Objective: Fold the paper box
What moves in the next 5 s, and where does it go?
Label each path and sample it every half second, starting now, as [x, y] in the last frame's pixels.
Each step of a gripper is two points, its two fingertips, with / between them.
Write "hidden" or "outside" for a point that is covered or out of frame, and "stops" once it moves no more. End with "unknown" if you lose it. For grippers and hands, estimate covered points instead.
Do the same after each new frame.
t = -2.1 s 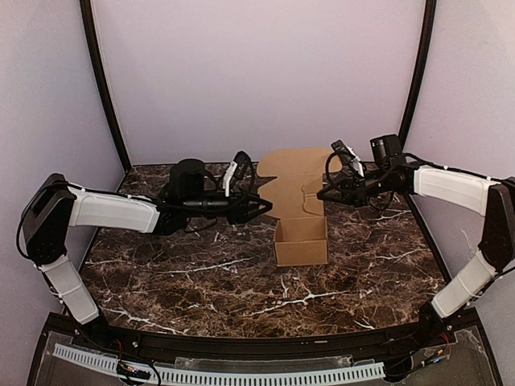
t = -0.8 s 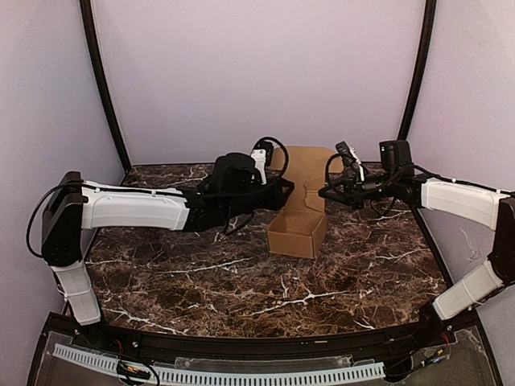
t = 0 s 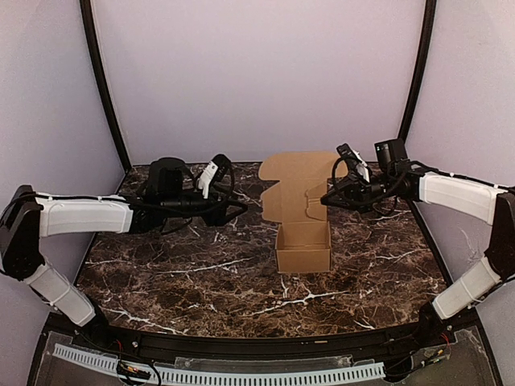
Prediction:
brown cardboard box: [301, 220] [301, 222] [301, 224] [301, 226] [297, 230] [294, 226] [293, 224] [295, 220] [286, 225] [288, 229] [291, 233]
robot's left gripper: [238, 198]/[247, 208] [261, 198]/[266, 209] [281, 201]/[284, 212] [289, 205]/[289, 206] [281, 208]/[281, 208] [279, 207]/[279, 208] [278, 206]/[278, 207] [284, 203]/[284, 203] [272, 209]/[272, 209] [276, 210]/[276, 211] [277, 213]/[277, 213]
robot's right gripper: [322, 201]/[322, 200] [320, 203]/[320, 203] [319, 204]/[318, 204] [318, 204]/[318, 204] [340, 187]/[337, 180] [327, 177]/[325, 172] [312, 177]/[312, 176] [310, 173]/[311, 172] [339, 163]/[343, 159] [329, 174]/[328, 171] [323, 182]/[318, 179]

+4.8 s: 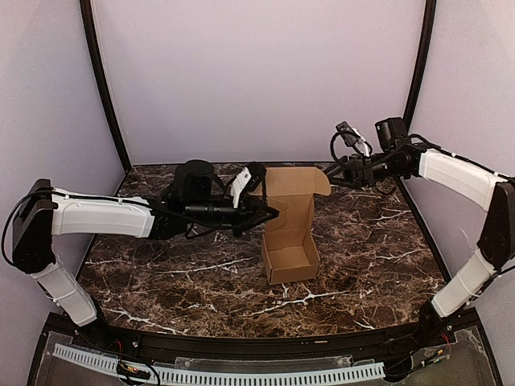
brown cardboard box: [290, 232] [293, 234] [295, 236] [296, 237] [298, 235] [298, 236] [299, 236] [301, 236] [300, 231] [302, 240] [302, 239]
robot's left gripper: [277, 212]/[277, 213] [280, 215]/[280, 216] [282, 216]/[283, 217] [284, 217]/[284, 217] [284, 215]/[284, 216] [286, 216]/[286, 217] [286, 218]/[287, 218] [288, 219]/[288, 219] [253, 217]/[261, 233] [239, 201]/[248, 214] [268, 202]/[269, 206]
robot's right gripper: [325, 180]/[321, 177] [316, 186]/[311, 183] [318, 184]/[312, 182] [341, 174]/[338, 172] [331, 185]/[326, 183] [327, 187]/[320, 184] [322, 187]/[319, 187] [317, 189]/[316, 188] [318, 193]/[318, 193] [319, 203]/[319, 203] [317, 202]/[317, 202]

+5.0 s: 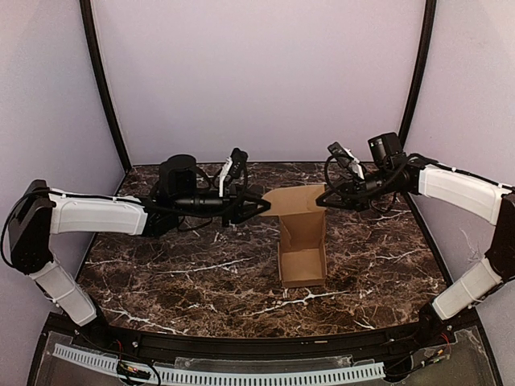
brown cardboard box: [302, 239] [306, 230] [307, 226] [304, 234] [303, 239] [303, 242] [303, 243] [302, 240] [299, 249] [293, 255] [286, 256]
robot's left gripper: [268, 202]/[269, 206] [276, 193]/[277, 194] [271, 187]/[283, 188] [210, 166]/[230, 183] [250, 200]/[260, 217] [262, 198]/[269, 215] [281, 205]/[285, 217] [286, 211]/[287, 213] [274, 209]/[283, 226] [262, 175]/[274, 193] [273, 210]/[277, 220]
robot's right gripper: [317, 202]/[317, 202] [320, 197]/[320, 197] [320, 192]/[320, 192] [323, 197]/[323, 196] [321, 201]/[321, 201] [319, 205]/[319, 204] [318, 206]/[318, 206] [317, 206]/[317, 206] [311, 211]/[311, 211] [301, 216]/[300, 216] [300, 222]/[299, 218]

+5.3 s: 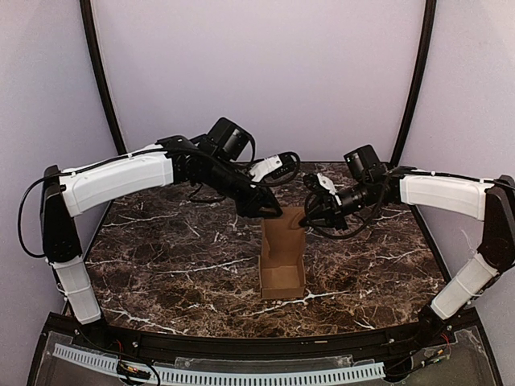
brown cardboard box: [282, 257] [280, 259] [275, 264] [270, 269] [257, 282] [250, 287] [251, 285] [253, 282] stops
robot's left gripper: [278, 207]/[281, 215] [283, 211]/[284, 213] [277, 220]/[277, 221] [271, 241]/[271, 242] [260, 267]/[260, 268] [249, 302]/[248, 306] [246, 298]/[245, 314] [251, 269]/[256, 302] [228, 237]/[246, 274] [220, 218]/[244, 229] [217, 266]/[238, 276]
robot's right gripper: [300, 224]/[299, 220] [301, 226]/[300, 222] [322, 232]/[320, 219] [329, 234]/[328, 226] [326, 247]/[325, 238] [323, 249]/[322, 240] [321, 251]/[320, 241] [319, 255]/[317, 245] [298, 278]/[293, 261] [281, 299]/[272, 280] [286, 307]/[276, 289]

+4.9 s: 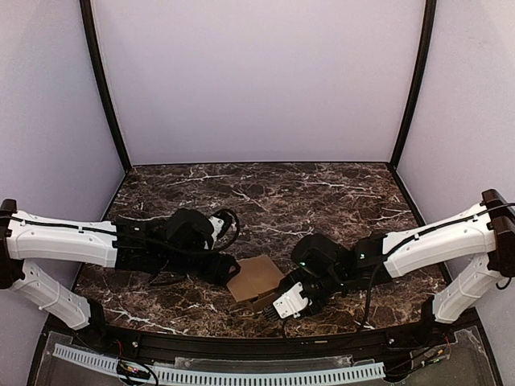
brown cardboard box: [255, 284] [255, 282] [253, 282] [256, 278] [259, 274] stops
robot's left gripper: [218, 259]/[240, 269] [218, 269]/[238, 279] [224, 271]/[244, 282] [229, 269]/[249, 280] [230, 257]/[246, 268] [236, 256]/[251, 268] [237, 255]/[251, 267] [236, 246]/[252, 260] [238, 233]/[254, 247] [245, 247]/[259, 258] [249, 249]/[261, 258]
robot's right gripper: [287, 309]/[277, 292] [295, 310]/[285, 293] [287, 287]/[282, 268] [282, 286]/[276, 266] [283, 286]/[275, 266] [287, 279]/[280, 259] [289, 278]/[282, 258] [295, 273]/[289, 254] [298, 264]/[293, 244] [295, 276]/[288, 256] [295, 276]/[288, 257]

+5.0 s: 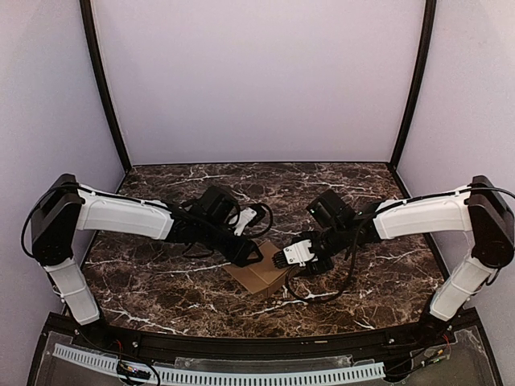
brown cardboard box: [260, 271] [260, 271] [263, 263] [264, 261] [255, 270] [253, 272] [253, 272] [253, 272] [253, 272] [259, 263] [253, 265]
robot's left gripper: [249, 249]/[261, 258] [250, 249]/[262, 258] [243, 231]/[258, 243] [231, 214]/[246, 227] [225, 221]/[239, 233] [188, 251]/[201, 262] [208, 262]/[215, 271] [219, 256]/[222, 259] [221, 260]/[223, 263] [225, 246]/[230, 253] [216, 246]/[228, 260]
robot's right gripper: [295, 276]/[288, 256] [294, 277]/[286, 257] [293, 268]/[287, 249] [295, 267]/[289, 249] [299, 274]/[293, 256] [299, 269]/[293, 249] [287, 274]/[280, 254] [286, 278]/[278, 258] [284, 279]/[277, 260] [284, 272]/[278, 253] [288, 274]/[283, 255]

